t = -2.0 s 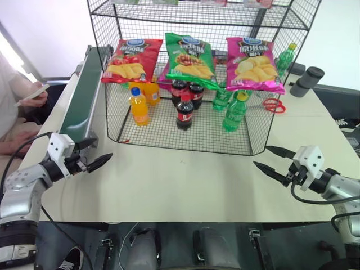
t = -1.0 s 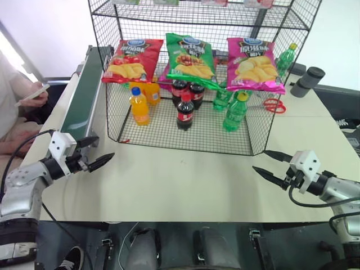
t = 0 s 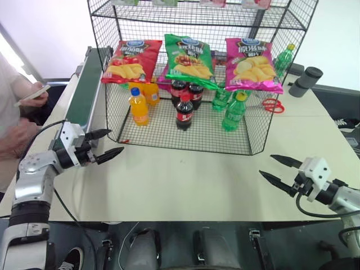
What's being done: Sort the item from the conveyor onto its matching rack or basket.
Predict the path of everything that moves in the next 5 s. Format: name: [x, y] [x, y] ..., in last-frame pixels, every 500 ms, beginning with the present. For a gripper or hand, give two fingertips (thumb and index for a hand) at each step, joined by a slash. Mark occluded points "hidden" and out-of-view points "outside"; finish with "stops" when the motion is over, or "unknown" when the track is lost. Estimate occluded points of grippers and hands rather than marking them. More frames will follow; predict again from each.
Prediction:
green chip bag: [191, 60] [191, 60] [191, 61] [168, 61] [132, 46] [97, 30] [99, 58] [94, 66] [89, 74] [85, 83] [82, 92]
left gripper: [112, 130]/[124, 147] [115, 128]/[128, 145] [117, 127]/[129, 144] [118, 124]/[131, 142] [118, 124]/[131, 142] [118, 123]/[131, 143] [119, 124]/[133, 143] [119, 125]/[132, 144] [115, 130]/[129, 147] [110, 130]/[125, 146] [104, 130]/[120, 146]
right gripper: [270, 155]/[259, 170] [271, 151]/[260, 167] [273, 147]/[262, 163] [274, 145]/[262, 160] [274, 144]/[262, 159] [273, 143]/[262, 158] [273, 143]/[261, 158] [273, 142]/[261, 158] [266, 141]/[255, 156] [255, 139]/[244, 155] [244, 136]/[234, 153]
hand on the left: [34, 124]/[40, 130] [68, 84]/[73, 89] [139, 56]/[147, 56] [151, 49]/[155, 43] [119, 42]/[120, 36] [87, 35]/[86, 29] [66, 93]/[68, 91] [25, 135]/[29, 141] [21, 146]/[25, 151] [24, 146]/[25, 152] [28, 145]/[26, 153]
hand on the right: [43, 87]/[48, 94] outside outside outside outside [38, 91]/[44, 98] [40, 90]/[46, 98] [41, 89]/[47, 96] [36, 90]/[42, 98] [32, 92]/[38, 100] [29, 93]/[34, 102]

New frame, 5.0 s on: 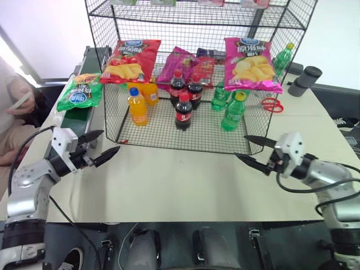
green chip bag: [82, 92] [80, 101] [77, 111] [75, 120] [70, 133] [67, 143] [66, 141] [72, 132] [125, 146] [167, 148] [173, 153]
left gripper: [104, 130]/[120, 146] [79, 139]/[97, 156] [53, 147]/[73, 166] [33, 151]/[53, 172] [41, 145]/[62, 167] [51, 142]/[66, 160] [60, 148]/[63, 154] [73, 141]/[71, 143] [120, 150]/[117, 148] [151, 151]/[146, 148] [160, 154]/[154, 152]
right gripper: [244, 136]/[234, 153] [218, 135]/[210, 153] [197, 135]/[192, 153] [181, 137]/[177, 156] [176, 145]/[173, 165] [174, 145]/[171, 173] [174, 142]/[171, 170] [192, 137]/[188, 163] [208, 144]/[210, 165] [215, 152]/[223, 169] [207, 159]/[212, 175]
hand on the left: [28, 145]/[26, 153] [28, 146]/[25, 154] [28, 146]/[25, 154] [28, 147]/[24, 154] [25, 149]/[21, 156] [24, 150]/[20, 157] [26, 150]/[21, 157] [20, 146]/[18, 154] outside [26, 150]/[24, 158] [26, 151]/[24, 158]

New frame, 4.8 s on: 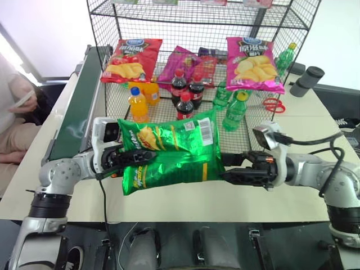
green chip bag: [171, 153] [175, 152] [181, 144] [181, 110] [191, 62] [187, 47] [185, 62] [190, 53] [188, 48] [195, 45] [187, 56]
left gripper: [157, 154]/[152, 152] [164, 155]/[158, 152] [159, 160]/[150, 149] [150, 150]/[141, 136] [152, 133]/[136, 118] [157, 126]/[137, 110] [162, 127]/[142, 110] [167, 127]/[147, 110] [172, 129]/[152, 112] [166, 126]/[145, 110] [166, 124]/[143, 107]
right gripper: [208, 157]/[218, 175] [205, 160]/[204, 175] [203, 156]/[200, 162] [207, 121]/[206, 118] [216, 74]/[216, 69] [212, 60]/[213, 55] [209, 68]/[210, 64] [210, 62]/[212, 58] [208, 59]/[209, 54] [211, 55]/[213, 51] [200, 58]/[215, 42]
hand on the left: [25, 152]/[23, 159] [27, 150]/[24, 157] [25, 146]/[27, 151] [23, 143]/[27, 147] stops

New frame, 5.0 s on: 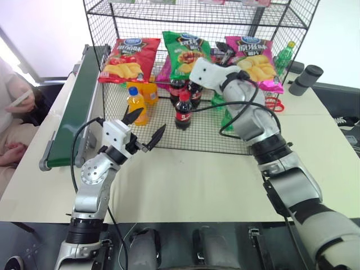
left gripper: [166, 124]/[143, 107] [169, 127]/[147, 111] [170, 128]/[148, 111] [171, 128]/[149, 111] [171, 128]/[150, 112] [171, 129]/[150, 112] stops
right gripper: [200, 58]/[215, 42] [195, 61]/[214, 47] [191, 65]/[209, 49] [189, 68]/[207, 54] [187, 72]/[203, 57] [188, 77]/[199, 61] [189, 83]/[197, 67] [188, 84]/[194, 69] [188, 83]/[195, 69] [191, 79]/[201, 56] [194, 88]/[207, 62]

